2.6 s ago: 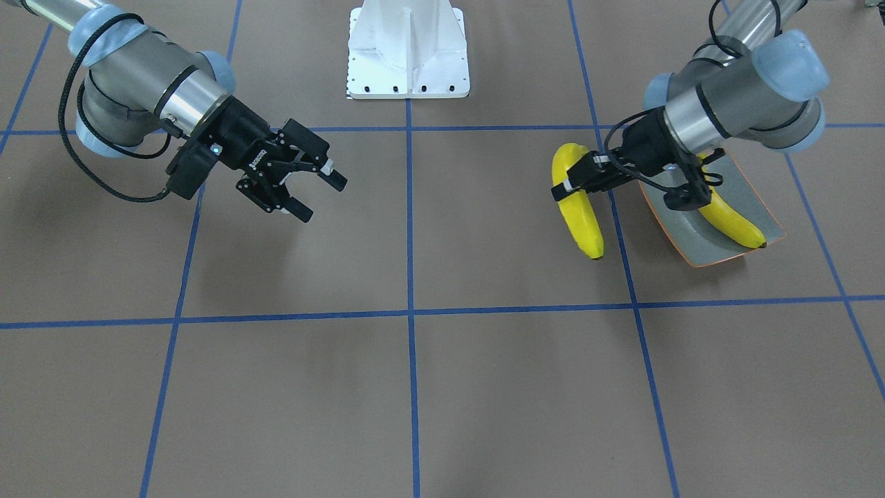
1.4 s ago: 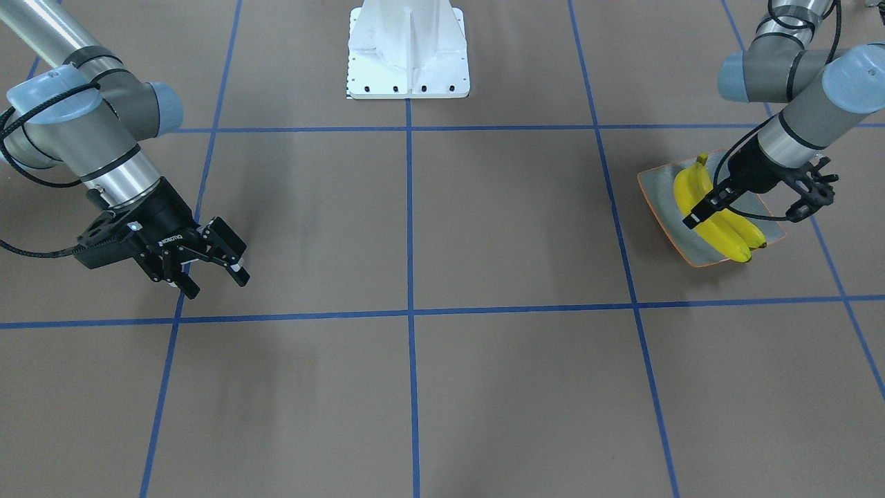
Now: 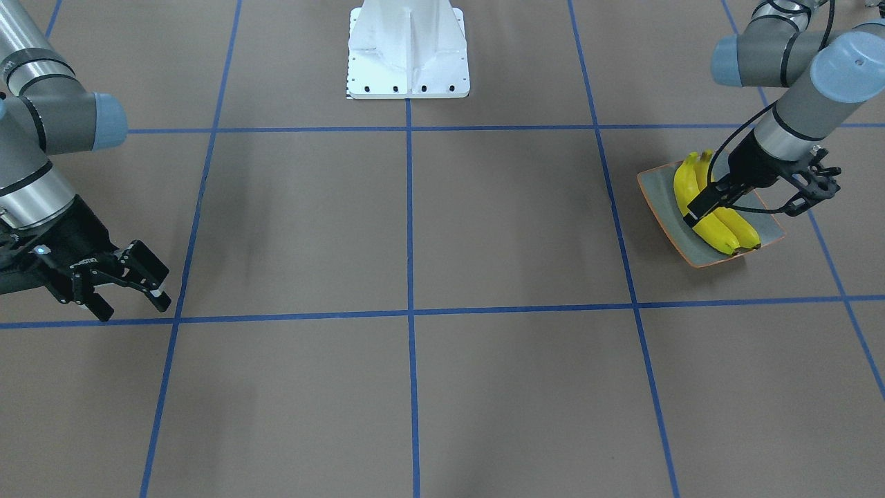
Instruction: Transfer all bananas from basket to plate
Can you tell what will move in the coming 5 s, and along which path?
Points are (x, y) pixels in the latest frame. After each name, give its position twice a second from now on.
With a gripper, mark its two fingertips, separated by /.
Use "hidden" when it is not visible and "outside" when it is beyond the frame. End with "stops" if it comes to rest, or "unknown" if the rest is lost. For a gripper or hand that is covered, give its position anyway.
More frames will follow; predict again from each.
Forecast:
yellow banana: hidden hidden hidden hidden hidden hidden hidden hidden hidden (7, 306) (101, 289)
robot's left gripper: (722, 206)/(689, 223) (750, 207)/(712, 217) (753, 210)/(713, 217) (752, 211)/(712, 218) (751, 212)/(710, 218) (751, 212)/(710, 217) (749, 211)/(708, 216) (745, 211)/(705, 216) (736, 214)/(696, 219) (693, 228)/(655, 235) (599, 228)/(563, 233)
robot's right gripper: (163, 307)/(110, 316) (38, 310)/outside outside outside outside outside outside outside outside outside (141, 263)/(123, 260)

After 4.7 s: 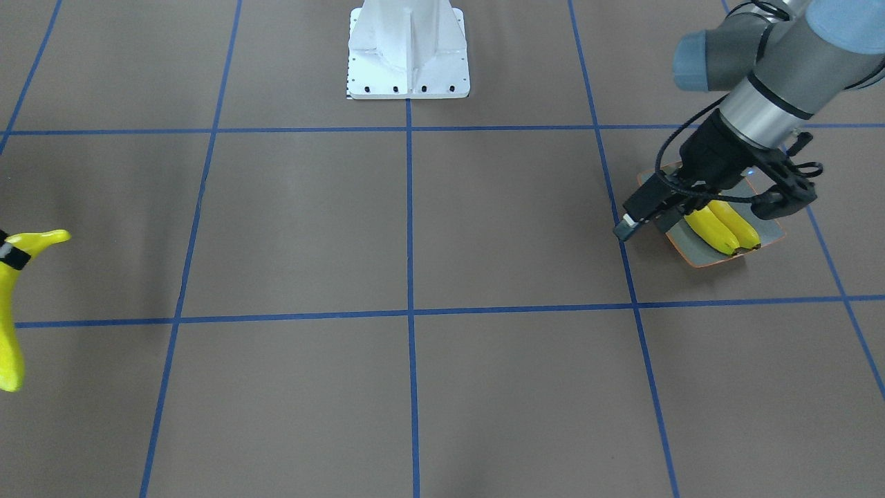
yellow banana: (7, 306) (147, 281) (287, 255) (363, 218) (391, 198) (405, 187) (416, 177) (416, 172) (453, 180) (562, 201) (626, 210)
robot's left gripper: (662, 229)/(624, 236) (576, 226)/(540, 230) (512, 209)/(475, 208) (477, 207)/(438, 195) (451, 196)/(414, 180) (439, 188)/(403, 169) (428, 184)/(395, 165) (407, 179)/(392, 170) (430, 185)/(417, 178) (554, 212)/(542, 209) (634, 219)/(623, 219)
robot's right gripper: (13, 261)/outside (191, 259)/(174, 256) (310, 219)/(296, 221) (375, 179)/(361, 184) (412, 150)/(397, 157) (420, 137)/(406, 146) (423, 131)/(410, 140) (424, 129)/(410, 140) (377, 120)/(355, 142) (293, 177)/(267, 193) (238, 213)/(203, 228)

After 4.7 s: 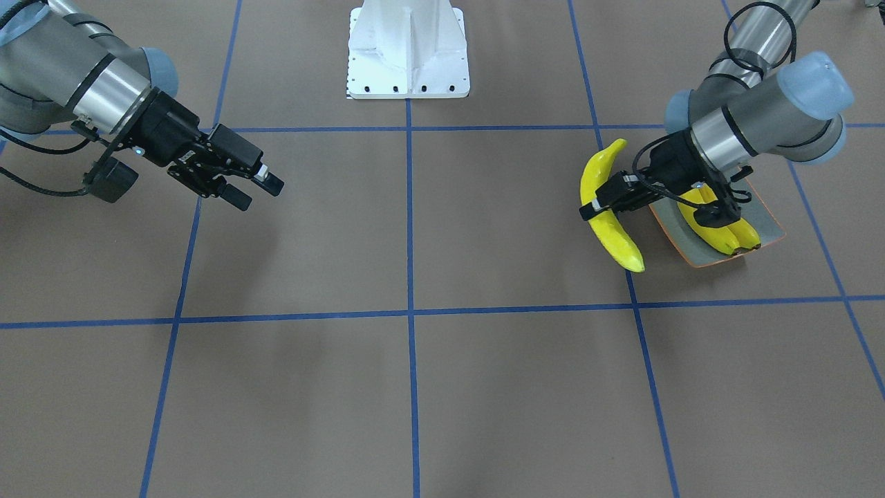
yellow banana: (604, 209) (636, 210) (668, 211) (691, 212) stops
robot's left gripper: (591, 217)/(579, 215) (647, 219)/(635, 220) (676, 220)/(664, 221) (686, 217)/(673, 218) (710, 216)/(678, 216) (769, 226)/(732, 221) (856, 234)/(808, 227) (870, 233)/(822, 225) stops
robot's right gripper: (278, 190)/(249, 205) (228, 221)/(190, 235) (226, 232)/(186, 244) (227, 233)/(187, 246) (216, 238)/(175, 251) (146, 261)/(100, 272) (17, 276)/outside outside outside outside outside

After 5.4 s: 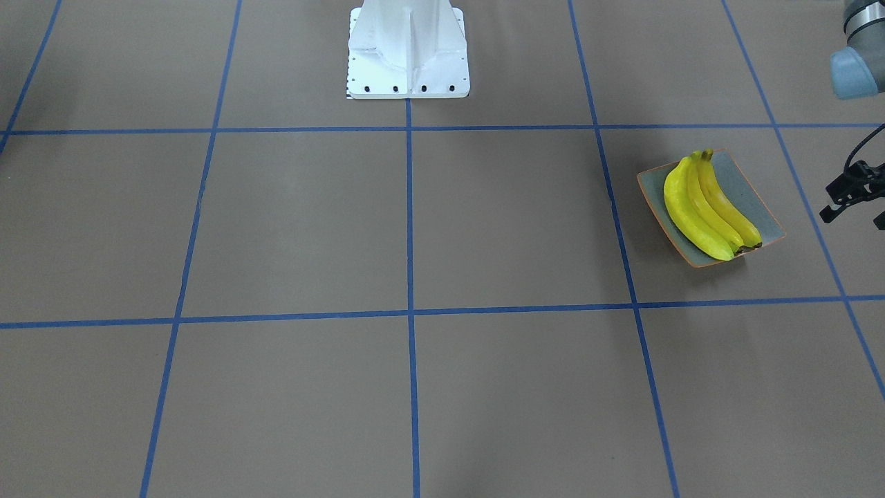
yellow banana: hidden hidden hidden hidden hidden hidden hidden (268, 246) (333, 215) (408, 179) (423, 167)
robot's left gripper: (874, 228)/(824, 221) (874, 227)/(824, 219) (873, 218)/(823, 210) (872, 216)/(822, 208) (865, 217)/(817, 210) (818, 234)/(776, 228) (710, 245)/(670, 240) (614, 229)/(570, 219) (541, 203)/(496, 185) (504, 189)/(464, 161) (477, 172)/(439, 140)
robot's right gripper: outside outside outside outside outside outside (74, 265)/(57, 262) (267, 218)/(247, 225) (381, 179)/(362, 193) (424, 142)/(408, 159) (433, 119)/(420, 139)

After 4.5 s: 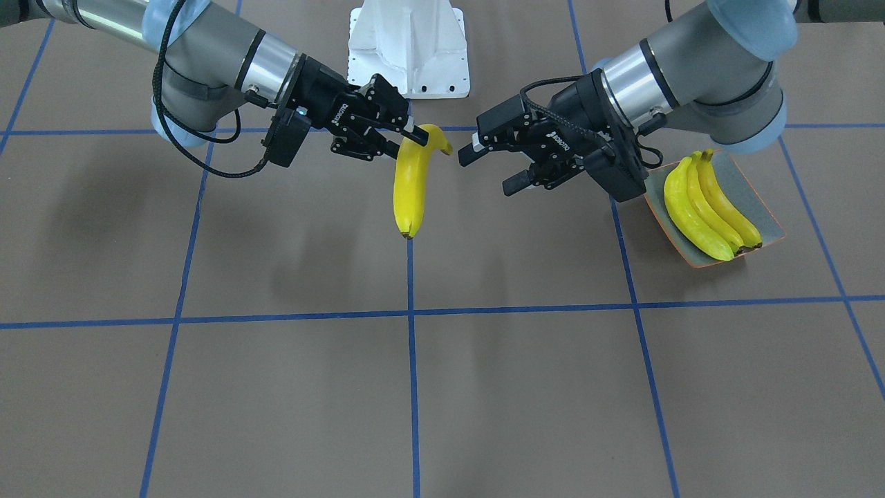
yellow banana: (412, 177) (424, 166) (434, 156) (435, 156) (437, 155) (476, 167) (589, 195) (707, 219) (768, 231) (793, 228) (781, 211)
robot's left gripper: (503, 189)/(462, 159) (476, 171)/(437, 138) (460, 163)/(423, 131) (448, 158)/(416, 130) (435, 153)/(419, 139) (454, 160)/(438, 149) (592, 208)/(580, 204) (703, 224)/(692, 224) (760, 236)/(745, 237) (814, 243)/(795, 248) (813, 214)/(794, 223)
robot's right gripper: (424, 140)/(410, 157) (433, 119)/(421, 138) (444, 108)/(431, 129) (447, 107)/(434, 129) (447, 107)/(435, 129) (404, 100)/(385, 142) (298, 190)/(271, 219) (186, 276)/(145, 287) (113, 299)/(59, 307) (78, 304)/(19, 310) (31, 291)/outside

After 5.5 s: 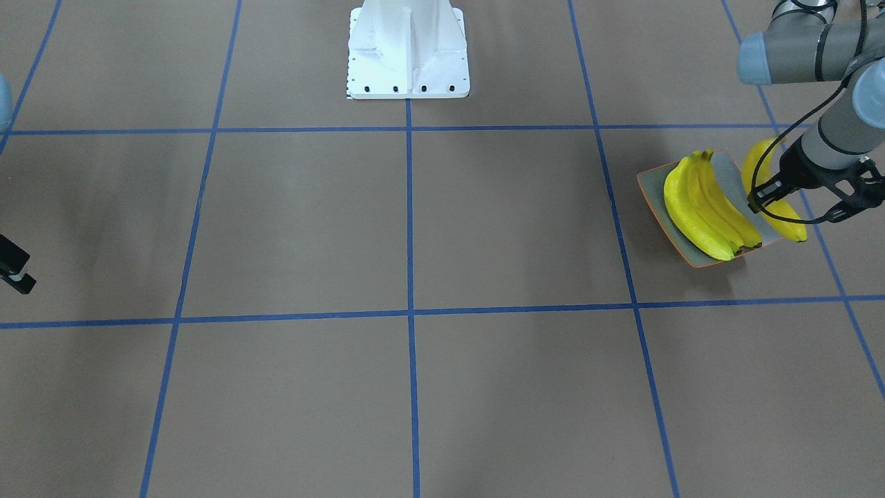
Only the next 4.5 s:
yellow banana: (769, 194) (761, 188) (755, 184) (749, 186) (743, 189) stops
robot's left gripper: (771, 200)/(753, 209) (758, 193)/(741, 202) (758, 189)/(741, 199) (758, 189)/(739, 199) (768, 181)/(728, 202) (761, 181)/(718, 197) (799, 189)/(747, 192) (850, 198)/(796, 192) (867, 202)/(817, 199) (872, 204)/(822, 202)
robot's right gripper: (28, 287)/outside (29, 287)/outside (30, 286)/outside (32, 283)/outside (21, 281)/outside outside outside outside outside outside

